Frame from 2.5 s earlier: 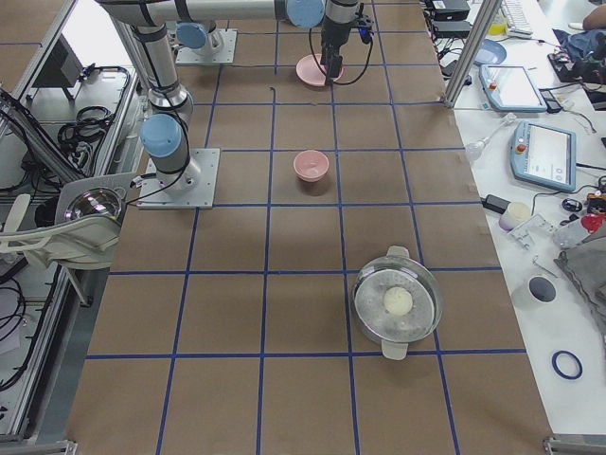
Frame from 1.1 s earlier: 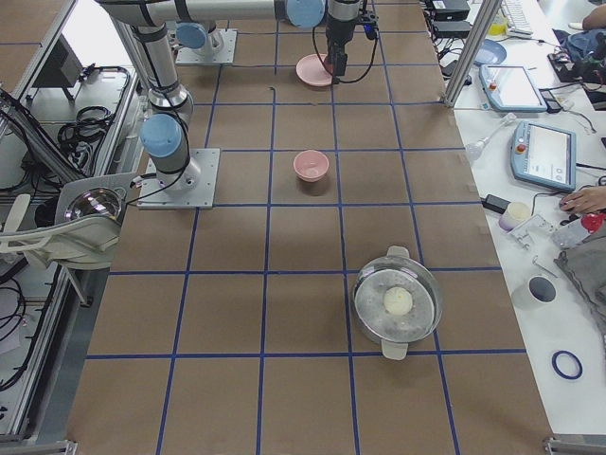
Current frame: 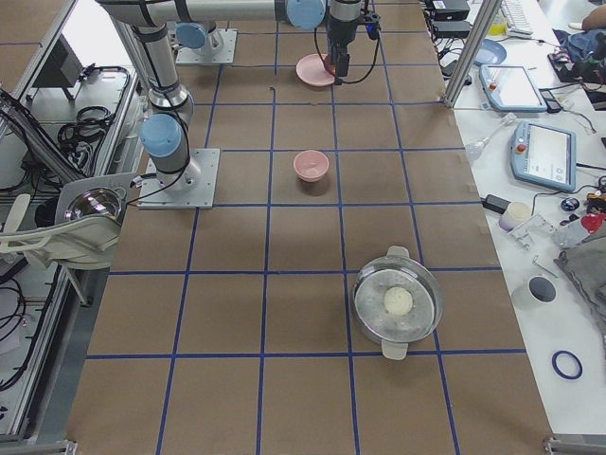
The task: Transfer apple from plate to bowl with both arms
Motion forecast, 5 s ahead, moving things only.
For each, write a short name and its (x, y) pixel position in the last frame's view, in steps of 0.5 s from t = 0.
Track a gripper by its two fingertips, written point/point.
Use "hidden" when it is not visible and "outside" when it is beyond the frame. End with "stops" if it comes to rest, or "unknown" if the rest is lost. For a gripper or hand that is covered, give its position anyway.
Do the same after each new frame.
pink bowl: (311, 166) (311, 166) (311, 166) (311, 166) (311, 166) (311, 166) (311, 166) (311, 166) (311, 166) (312, 149) (314, 125)
robot's left gripper: outside outside outside outside/(329, 3) (329, 21)/(336, 31) (330, 41)/(342, 50) (332, 53)/(343, 63) (331, 56)/(342, 67) (330, 58)/(339, 70) (331, 59)/(335, 72) (333, 58)/(333, 72)
robot's right gripper: (334, 66)/(338, 84) (329, 66)/(333, 84) (323, 64)/(327, 82) (325, 66)/(329, 84) (333, 92)/(339, 113) (327, 140)/(335, 161) (319, 163)/(326, 184) (315, 169)/(321, 187) (313, 175)/(315, 185) (319, 172)/(319, 173) (325, 138)/(325, 139)

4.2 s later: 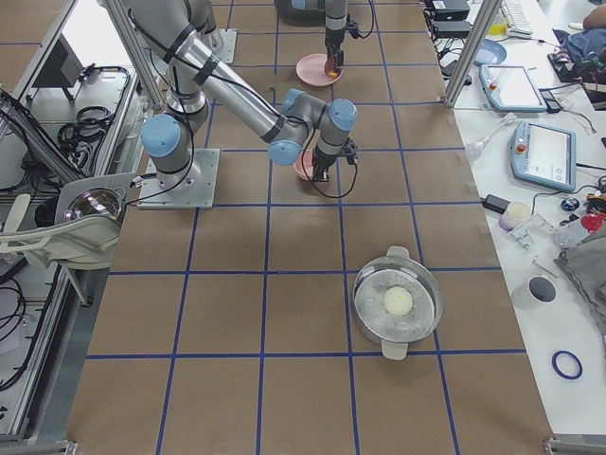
pink bowl: (311, 166) (313, 142) (315, 117) (314, 115) (311, 118) stops
red-yellow apple: (332, 67) hidden hidden hidden hidden hidden hidden hidden (315, 96) (312, 110) (312, 113)
robot's left gripper: (331, 58)/(338, 71) (331, 59)/(334, 73) (334, 58)/(333, 71) (335, 58)/(333, 72) (334, 61)/(332, 72) (336, 54)/(335, 65) (335, 52)/(335, 62) (327, 67)/(329, 76) (313, 88)/(316, 99) (313, 100)/(315, 112) (314, 104)/(316, 116)
robot's right gripper: (314, 178)/(315, 181) (323, 163)/(323, 164) (323, 130)/(324, 131) (318, 129)/(318, 130) (312, 130)/(312, 131) (315, 122)/(316, 134) (336, 102)/(340, 121) (349, 95)/(351, 116) (351, 101)/(351, 122) stops

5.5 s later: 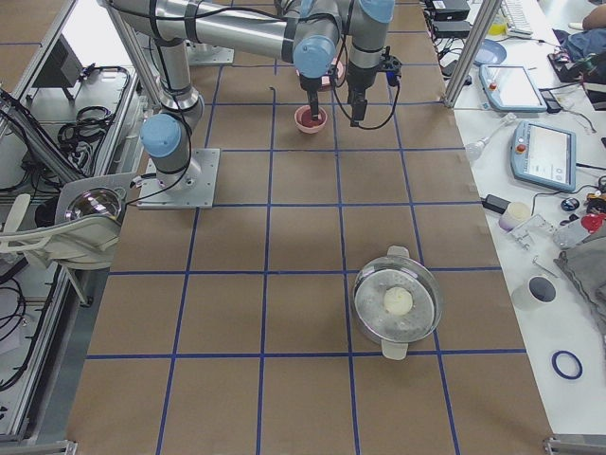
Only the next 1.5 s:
robot's left gripper: (314, 103)/(317, 118) (324, 83)/(326, 97) (336, 30)/(338, 43) outside
robot's right gripper: (351, 104)/(354, 125) (353, 100)/(355, 121) (347, 81)/(349, 100) (336, 61)/(337, 79)

